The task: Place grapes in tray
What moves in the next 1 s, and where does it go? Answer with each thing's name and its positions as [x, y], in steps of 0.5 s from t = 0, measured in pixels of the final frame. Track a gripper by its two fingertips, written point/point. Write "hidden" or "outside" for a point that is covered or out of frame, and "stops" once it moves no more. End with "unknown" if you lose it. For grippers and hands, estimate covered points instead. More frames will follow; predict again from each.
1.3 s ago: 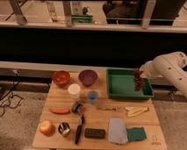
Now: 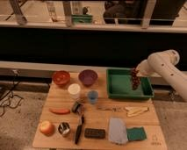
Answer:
bunch of dark red grapes: [135, 79] [135, 80] [133, 87]
robot's right gripper: [138, 76]/[137, 66] [138, 81]/[136, 62] [138, 81]/[137, 62]

